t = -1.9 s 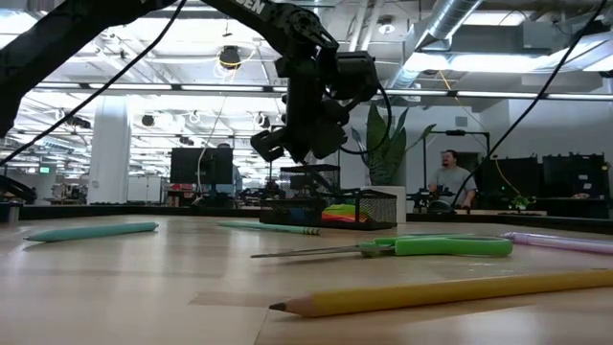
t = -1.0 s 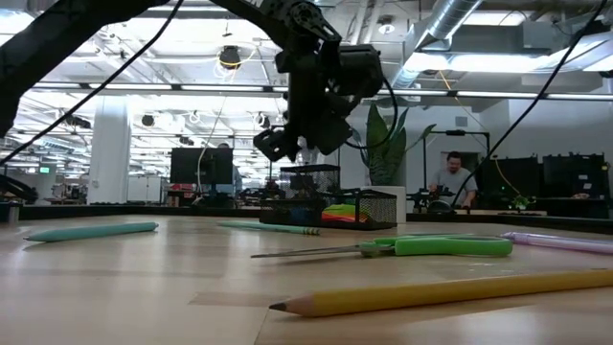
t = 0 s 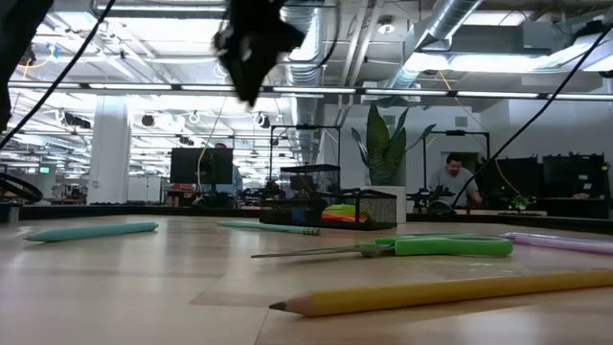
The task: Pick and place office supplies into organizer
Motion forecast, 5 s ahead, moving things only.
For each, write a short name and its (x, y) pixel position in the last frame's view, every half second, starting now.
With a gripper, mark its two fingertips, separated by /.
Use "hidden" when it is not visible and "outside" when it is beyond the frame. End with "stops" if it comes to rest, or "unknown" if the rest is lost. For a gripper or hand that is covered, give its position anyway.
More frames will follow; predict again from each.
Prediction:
teal pen: (92, 232) (92, 232) (92, 232) (92, 232) (92, 232) (92, 232) (92, 232) (92, 232) (92, 232) (86, 231) (80, 231)
robot's left gripper: (235, 104)/(244, 110) (150, 196)/(161, 208) (146, 204)/(164, 213) (253, 186)/(278, 181) (220, 172)/(240, 169) (228, 136)/(244, 117) (184, 208)/(196, 201) (168, 220)/(187, 214) (153, 224)/(170, 220) (148, 237)/(165, 234) (135, 241)/(145, 241)

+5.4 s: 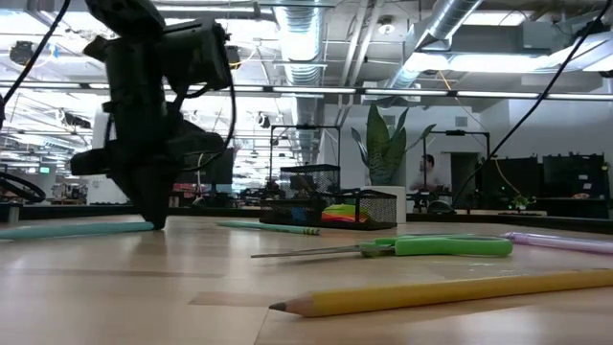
teal pen: (75, 230) (246, 159) (305, 109) (320, 150) (327, 175) stops
robot's left gripper: (161, 234)/(161, 234) (301, 101)/(301, 101) (323, 62)/(323, 62) (336, 117)/(336, 117) (342, 139)/(346, 139) (357, 116)/(368, 114) (361, 51)/(371, 46) outside outside stops
robot's right gripper: outside outside outside outside outside outside outside outside (576, 152)/(575, 158) (581, 232)/(583, 233) (588, 224)/(590, 225)

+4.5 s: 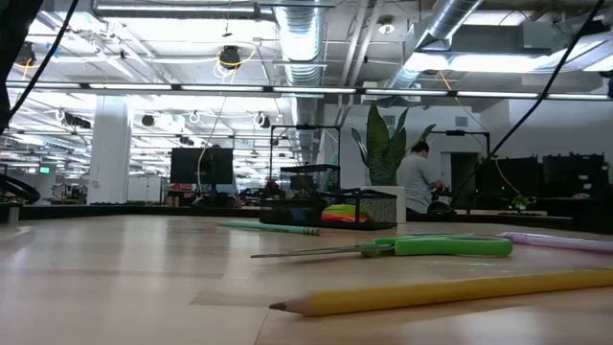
light purple pen: (560, 242) (560, 242) (551, 242) (548, 244) (539, 246) (517, 245) (514, 245) (496, 242) (463, 174) (392, 90) (350, 107)
green-handled scissors: (402, 247) (402, 247) (402, 247) (399, 248) (380, 250) (321, 256) stops
robot's left gripper: outside outside outside outside outside outside outside outside outside (291, 1)/(299, 1) (278, 0)/(285, 5)
robot's right gripper: (581, 232)/(583, 233) (588, 224)/(590, 225) outside outside (590, 261)/(588, 260) (599, 292)/(591, 285) (570, 284)/(565, 279) (544, 273)/(544, 272) (487, 178)/(488, 178) (404, 67)/(405, 70) (346, 102)/(348, 105)

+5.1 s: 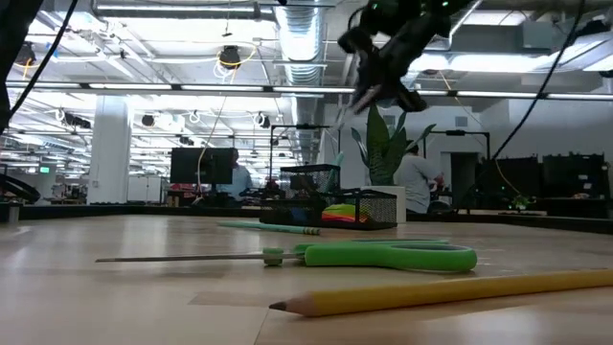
light purple pen: (344, 116) (333, 141) (322, 167) (315, 183) (313, 184) (312, 185) (312, 185) (312, 185) hidden hidden hidden
robot's left gripper: (278, 1)/(285, 5) (278, 1)/(284, 6) (281, 4)/(287, 7) (280, 5)/(286, 8) (268, 20)/(274, 19) (264, 32)/(269, 29) (260, 39)/(265, 37) stops
robot's right gripper: (353, 116)/(355, 118) (331, 136)/(333, 138) (320, 147)/(324, 150) (315, 142)/(325, 149) (337, 49)/(343, 61) outside (387, 102)/(393, 109) (324, 200)/(333, 204) (309, 214)/(319, 217) (311, 216)/(321, 218) (307, 230)/(318, 231)

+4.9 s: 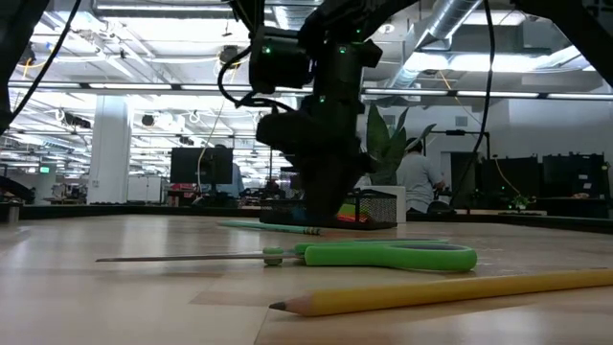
green pencil: (269, 228) (269, 228) (269, 228) (268, 227) (264, 224) (287, 215) (351, 166) (385, 231) (429, 238) (479, 239) (511, 241)
robot's left gripper: (259, 38)/(263, 38) (259, 39)/(263, 38) (259, 39)/(263, 38) (259, 39)/(264, 38) (260, 39)/(264, 38) (259, 39)/(262, 39) (249, 32)/(253, 37) (300, 28)/(304, 19) (338, 70)/(347, 56) (409, 97)/(426, 80) (477, 160)/(501, 146)
robot's right gripper: (313, 231)/(323, 232) (324, 244)/(334, 244) (316, 244)/(325, 244) (313, 244)/(319, 244) (312, 257)/(312, 257) (344, 210)/(344, 210) (391, 115)/(391, 115) (377, 111)/(377, 111) (432, 83)/(432, 83) outside outside

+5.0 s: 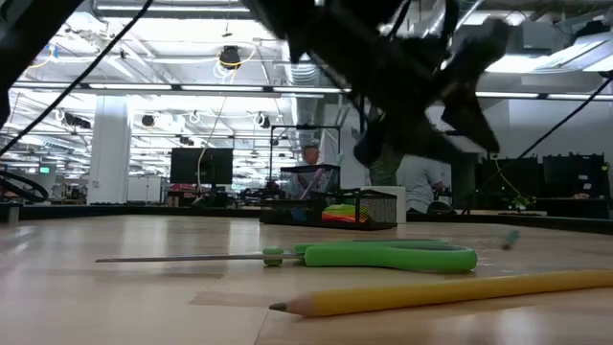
green pencil: (511, 241) (522, 241) (525, 241) (525, 241) (525, 241) (525, 241) (525, 241) (525, 241) (526, 241) (565, 187) hidden
robot's left gripper: (477, 160)/(501, 146) (411, 150)/(431, 143) (334, 128)/(348, 127) (322, 94)/(338, 91) (328, 88)/(345, 83) (328, 91)/(342, 86) (327, 92)/(340, 87) (326, 96)/(338, 91) (325, 101)/(337, 96) (318, 104)/(329, 100) (319, 98)/(328, 89)
robot's right gripper: outside outside outside outside (525, 47)/(512, 52) (503, 147)/(495, 148) (510, 194)/(503, 194) (519, 204)/(510, 203) (515, 236)/(506, 233) (474, 215)/(467, 213) (420, 107)/(418, 107)

